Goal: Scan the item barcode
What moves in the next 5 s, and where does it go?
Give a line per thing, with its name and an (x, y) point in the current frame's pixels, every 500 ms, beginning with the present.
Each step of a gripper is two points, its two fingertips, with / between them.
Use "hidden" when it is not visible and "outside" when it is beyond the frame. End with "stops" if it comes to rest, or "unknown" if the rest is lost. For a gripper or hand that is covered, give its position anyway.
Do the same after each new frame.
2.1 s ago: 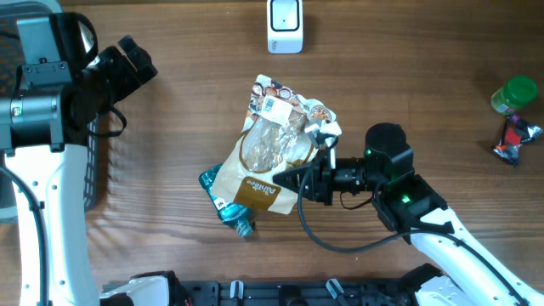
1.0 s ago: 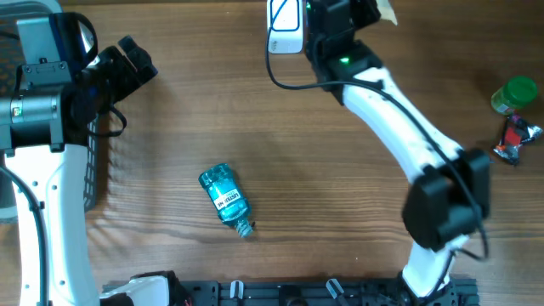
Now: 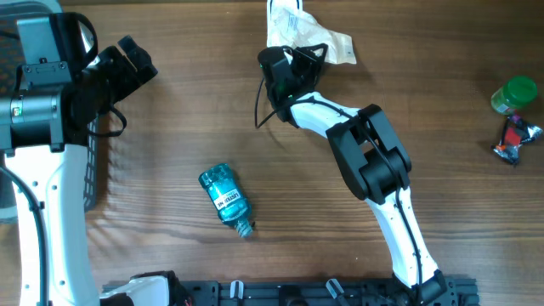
beige snack pouch: (308, 36) (316, 33) (425, 35) (534, 37) (538, 98) (541, 158) (542, 170) stops
right gripper: (320, 45)/(327, 46) (327, 38)/(334, 38) (423, 28)/(427, 32) (518, 19)/(520, 25) (528, 57)/(530, 71) (537, 95)/(539, 117) (307, 146)/(315, 174) (221, 203)/(244, 193) (213, 213)/(240, 195) stops

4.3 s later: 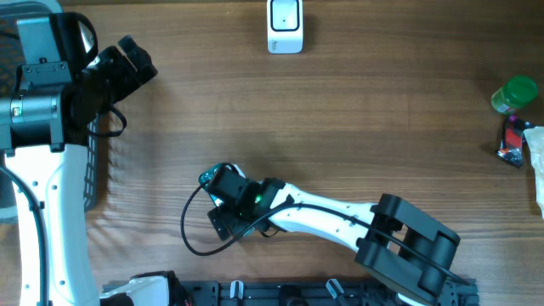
blue mouthwash bottle: (226, 199) (228, 200) (230, 200) (235, 193) (252, 154) (256, 141) (260, 124) (267, 87) (277, 60) (291, 49) (291, 38)
right gripper: (212, 214)/(240, 196) (214, 214)/(242, 196) (216, 213)/(243, 197) (222, 204)/(248, 189) (241, 162)/(265, 150) (261, 153)/(261, 132) (277, 140)/(260, 109) (276, 107)/(265, 66) (282, 83)/(275, 37) (294, 73)/(289, 26) (293, 65)/(289, 19)

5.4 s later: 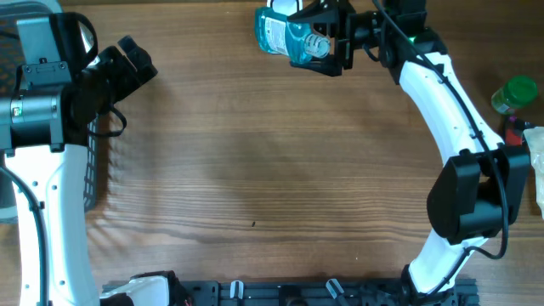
blue mouthwash bottle: (289, 36) (270, 57) (269, 52) (292, 26) (287, 19) (287, 13) (281, 15) (286, 17) hidden hidden (509, 182)
black and red foil packet: (515, 141) (515, 141) (515, 141) (515, 141) (515, 141) (515, 141) (515, 141) (515, 141) (515, 141) hidden (514, 124)
right gripper: (291, 64)/(287, 18) (279, 78)/(270, 47) (277, 70)/(268, 53) (285, 46)/(300, 39) (275, 37)/(298, 34) (272, 24)/(297, 24) (267, 29)/(293, 27) (274, 29)/(297, 27) (375, 31)/(397, 29) (507, 138)/(528, 147) (515, 160)/(536, 163)

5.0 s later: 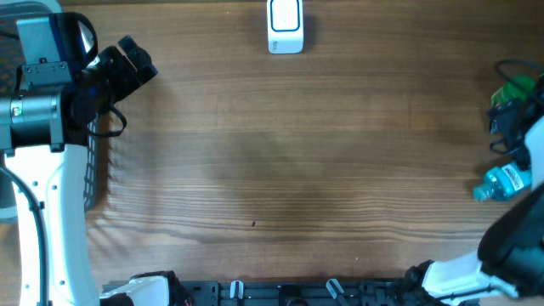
left gripper: (126, 37)/(155, 71) outside outside (0, 140)/(63, 124) outside outside outside (73, 162)/(146, 167) (93, 156)/(155, 156) (105, 153)/(161, 152) (122, 163)/(169, 157)
right gripper: (515, 160)/(536, 163) outside (515, 158)/(541, 128) outside outside outside outside (440, 148)/(496, 144) (425, 147)/(474, 146) (412, 150)/(454, 155) (410, 151)/(450, 157)

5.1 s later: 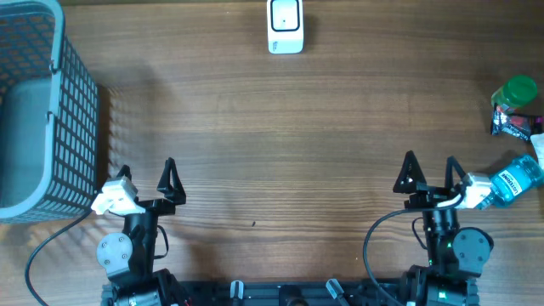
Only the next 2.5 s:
left gripper: (126, 166)/(171, 158) (126, 166)/(171, 158) (126, 166)/(171, 158) (139, 161)/(188, 162) (147, 158)/(198, 164) (146, 158)/(197, 164)
right gripper: (411, 151)/(450, 156) (386, 156)/(429, 154) stops

